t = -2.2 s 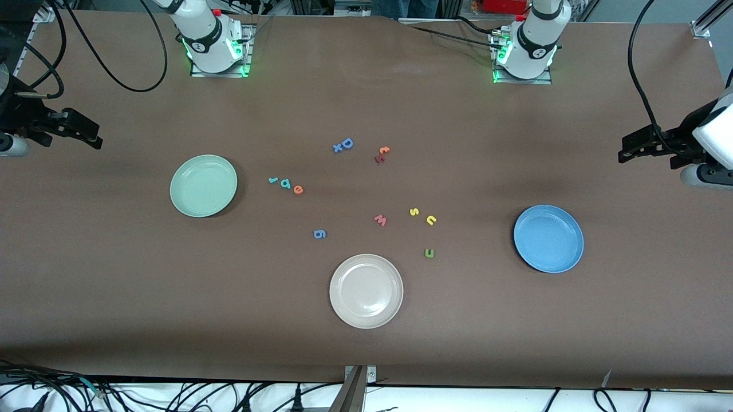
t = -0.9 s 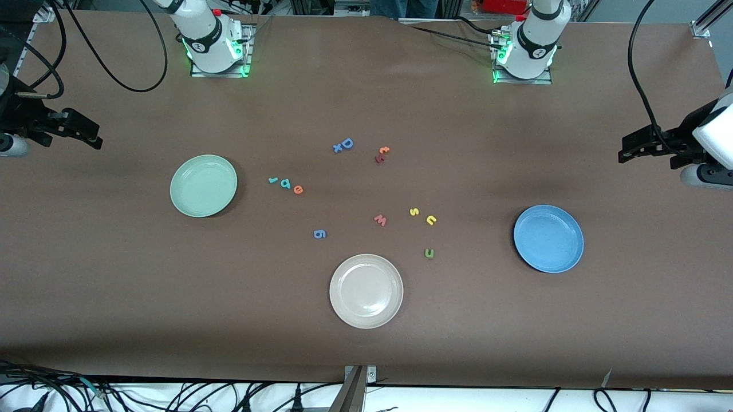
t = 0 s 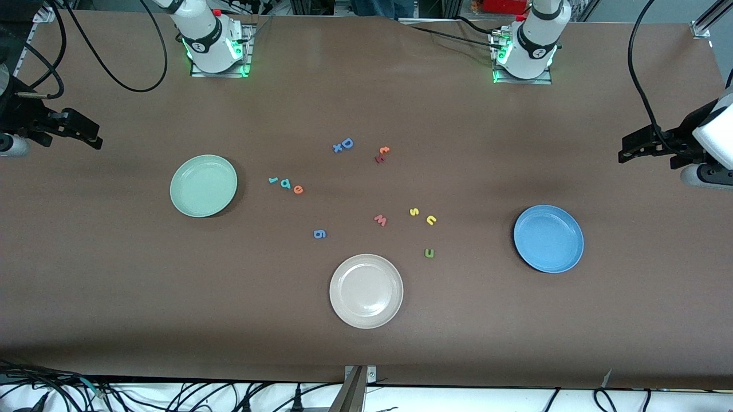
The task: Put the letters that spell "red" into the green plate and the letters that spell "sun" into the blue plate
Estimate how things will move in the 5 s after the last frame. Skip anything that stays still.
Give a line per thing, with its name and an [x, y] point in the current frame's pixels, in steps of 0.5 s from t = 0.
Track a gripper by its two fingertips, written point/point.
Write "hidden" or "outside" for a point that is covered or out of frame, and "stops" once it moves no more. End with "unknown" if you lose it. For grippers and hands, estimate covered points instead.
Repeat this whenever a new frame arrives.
robot's left gripper: [621, 157]/[670, 163] [621, 157]/[670, 163] [621, 157]/[670, 163] [614, 160]/[661, 167] [587, 175]/[632, 181] [549, 190]/[592, 195] [490, 203]/[529, 204] [462, 226]/[496, 224] [438, 249]/[467, 245] [429, 259]/[455, 256] [421, 256]/[449, 256]
robot's right gripper: [52, 143]/[98, 145] [52, 143]/[99, 145] [58, 144]/[104, 147] [78, 148]/[122, 149] [145, 165]/[186, 164] [220, 185]/[254, 193] [269, 182]/[292, 197] [292, 184]/[308, 204] [292, 181]/[303, 195] stops

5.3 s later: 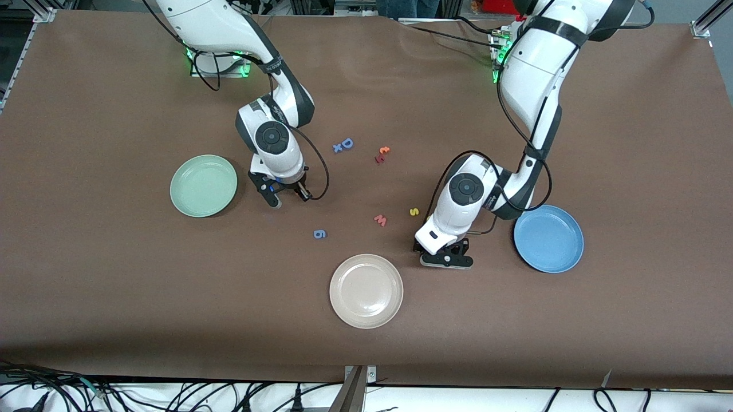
robot's left gripper: [422, 253]/[447, 255] [423, 253]/[446, 256] [424, 254]/[442, 257] [419, 252]/[436, 254] [421, 252]/[432, 254] [435, 261]/[444, 262] [490, 266]/[499, 269] [536, 254]/[545, 257] [537, 241]/[546, 244] [531, 241]/[555, 252] [472, 234]/[502, 241]
robot's right gripper: [297, 189]/[302, 195] [289, 193]/[294, 199] [241, 193]/[249, 198] [207, 188]/[216, 192] [208, 183]/[220, 189] [208, 182]/[231, 194] [261, 174]/[278, 189] [279, 175]/[292, 191] [281, 179]/[292, 193] [284, 184]/[290, 192] [262, 186]/[270, 193]

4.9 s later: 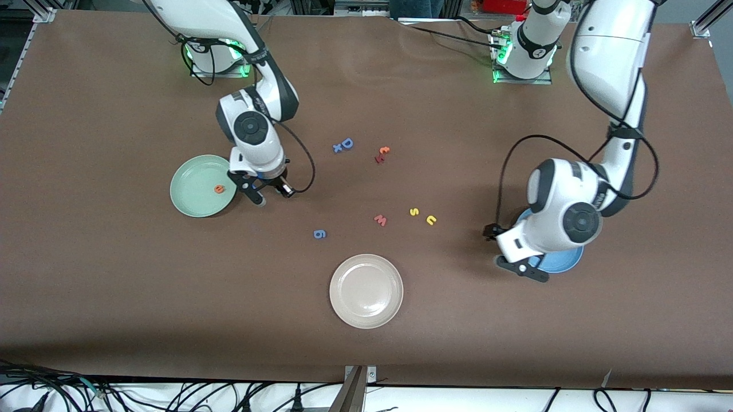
robot's left gripper: [490, 237]/[519, 248] [446, 229]/[474, 226] [433, 235]/[457, 220] [422, 236]/[445, 220] [423, 232]/[444, 216] [416, 223]/[437, 209] [420, 224]/[439, 211] [427, 222]/[438, 215] [432, 223]/[441, 218] [488, 236]/[499, 233] [542, 241]/[553, 243]
robot's right gripper: [277, 187]/[284, 194] [217, 181]/[227, 188] [199, 170]/[210, 176] [192, 166]/[214, 177] [227, 167]/[245, 181] [259, 170]/[272, 184] [265, 175]/[275, 188] [269, 178]/[277, 188] [272, 181]/[275, 185] [235, 185]/[239, 188] [192, 182]/[197, 183]

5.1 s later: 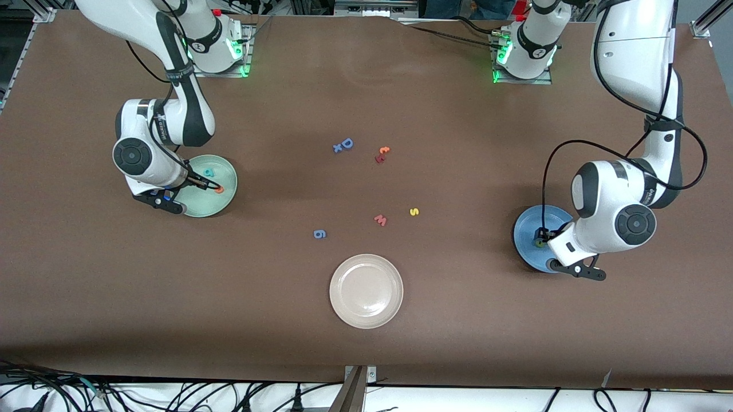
robot's left gripper: [545, 240]/[556, 243] [557, 245]/[568, 250] [554, 245]/[570, 254] [528, 242]/[553, 250] [458, 228]/[484, 227] [428, 216]/[454, 223] [417, 214]/[433, 235] [422, 213]/[428, 236] [416, 212]/[420, 232] stops
robot's right gripper: [191, 181]/[196, 183] [185, 181]/[195, 185] [172, 183]/[202, 193] [154, 186]/[192, 193] [125, 181]/[165, 186] [100, 156]/[141, 159] [51, 148]/[95, 150] [40, 147]/[83, 148] [48, 149]/[92, 150] stops

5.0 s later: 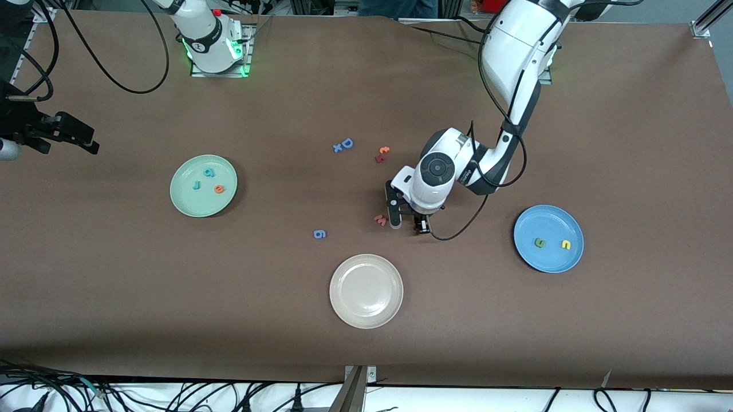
robot's left gripper: [414, 208]/[417, 227] [413, 209]/[416, 224] [414, 210]/[417, 224] [415, 213]/[416, 221] [415, 214]/[416, 220] [416, 216]/[416, 218] [421, 222]/[422, 224] [444, 235]/[444, 237] [413, 207]/[420, 227] [415, 205]/[420, 228] [413, 211]/[417, 229]

